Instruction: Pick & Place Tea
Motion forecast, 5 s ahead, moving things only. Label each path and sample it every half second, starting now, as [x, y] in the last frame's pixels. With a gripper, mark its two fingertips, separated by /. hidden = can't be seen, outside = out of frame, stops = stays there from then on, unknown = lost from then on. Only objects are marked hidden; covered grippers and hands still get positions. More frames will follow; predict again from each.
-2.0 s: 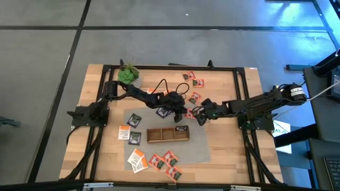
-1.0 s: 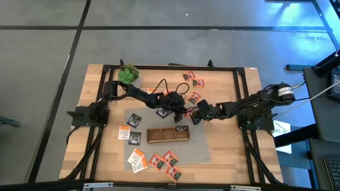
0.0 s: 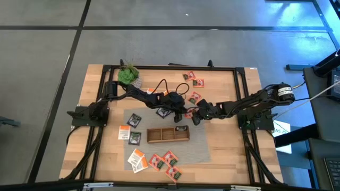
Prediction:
red tea packet: [189, 114] [188, 113] [180, 116] [171, 124] hidden hidden hidden hidden hidden hidden hidden
robot's left gripper: [186, 111]/[187, 113] [186, 106]/[187, 108] [168, 108]/[169, 110] [160, 112]/[161, 114] stops
robot's right gripper: [193, 114]/[194, 113] [192, 112]/[192, 111] [189, 112]/[189, 111] [174, 129]/[174, 128] [173, 132]/[173, 132] [173, 129]/[173, 128] stops

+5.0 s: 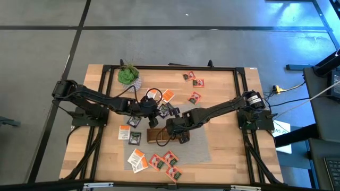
robot's left gripper: [160, 111]/[161, 113] [160, 111]/[161, 113] [160, 111]/[161, 113] [160, 111]/[161, 113] [160, 118]/[160, 120] [148, 122]/[149, 124] [146, 122]/[148, 124] [146, 118]/[148, 120] [147, 114]/[148, 115] [149, 113]/[151, 114] [156, 112]/[158, 114]
robot's right gripper: [173, 127]/[172, 127] [173, 127]/[172, 127] [173, 128]/[173, 126] [174, 125]/[173, 120] [185, 120]/[185, 115] [189, 120]/[189, 116] [191, 114]/[192, 110] [195, 118]/[196, 114] [197, 121]/[198, 117] [196, 118]/[196, 113] [194, 114]/[194, 110]

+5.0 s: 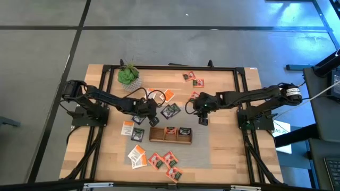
red tea packet: [194, 98] [194, 98] [194, 98] [194, 98] hidden hidden hidden hidden [187, 99] [179, 101] [177, 101]
robot's left gripper: [156, 112]/[158, 114] [163, 108]/[164, 111] [165, 101]/[166, 103] [165, 100]/[166, 102] [165, 100]/[166, 102] [165, 100]/[166, 102] [167, 99]/[168, 101] [174, 96]/[175, 98] [175, 96]/[176, 98] [175, 95]/[176, 97] [173, 98]/[174, 100]
robot's right gripper: [194, 114]/[194, 110] [193, 114]/[193, 109] [195, 105]/[196, 100] [195, 103]/[196, 98] [195, 105]/[195, 101] [195, 105]/[195, 104] [195, 105]/[195, 105] [192, 105]/[193, 105] [187, 107]/[187, 107] [181, 109]/[181, 108] [179, 107]/[179, 107]

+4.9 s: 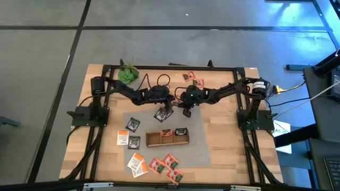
robot's right gripper: [178, 107]/[179, 107] [179, 107]/[179, 107] [178, 107]/[178, 106] [173, 103]/[173, 102] [180, 96]/[180, 94] stops

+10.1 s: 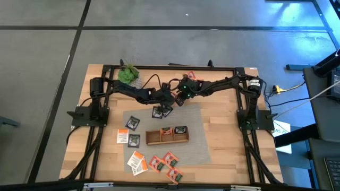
red tea packet: [174, 95] [174, 95] hidden hidden [181, 128] stops
robot's left gripper: [172, 96]/[172, 98] [172, 97]/[172, 99] [173, 99]/[173, 99] [178, 106]/[178, 106] [180, 123]/[180, 124] [183, 122]/[183, 122] [182, 122]/[182, 122] [182, 125]/[182, 125] [182, 122]/[182, 122] [183, 124]/[182, 124] [184, 119]/[183, 119]
robot's right gripper: [178, 99]/[179, 98] [178, 99]/[178, 98] [178, 95]/[179, 94] [188, 96]/[189, 95] [188, 114]/[188, 112] [186, 116]/[186, 114] [185, 113]/[185, 108] [188, 122]/[186, 117] [187, 125]/[186, 121] [187, 124]/[186, 123] [187, 124]/[187, 124]

